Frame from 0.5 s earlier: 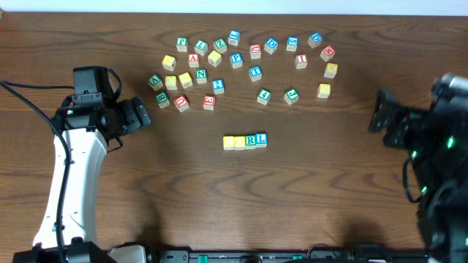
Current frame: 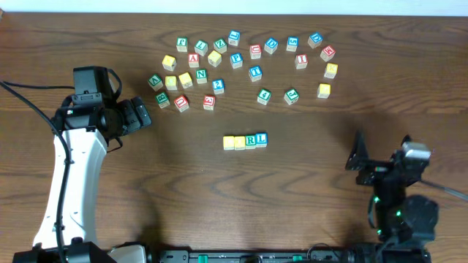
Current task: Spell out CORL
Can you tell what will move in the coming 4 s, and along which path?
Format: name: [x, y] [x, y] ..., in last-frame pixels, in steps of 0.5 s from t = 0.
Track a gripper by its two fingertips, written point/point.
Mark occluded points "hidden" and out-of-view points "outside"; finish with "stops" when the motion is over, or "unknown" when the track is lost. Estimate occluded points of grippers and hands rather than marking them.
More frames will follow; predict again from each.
robot's left gripper: [106, 129]/[142, 115] [106, 129]/[142, 115] [106, 129]/[142, 115] [106, 129]/[142, 115] [92, 113]/[131, 98] [101, 146]/[138, 134] [104, 156]/[141, 146] stops
robot's right gripper: [357, 133]/[401, 137] [345, 147]/[385, 150] stops

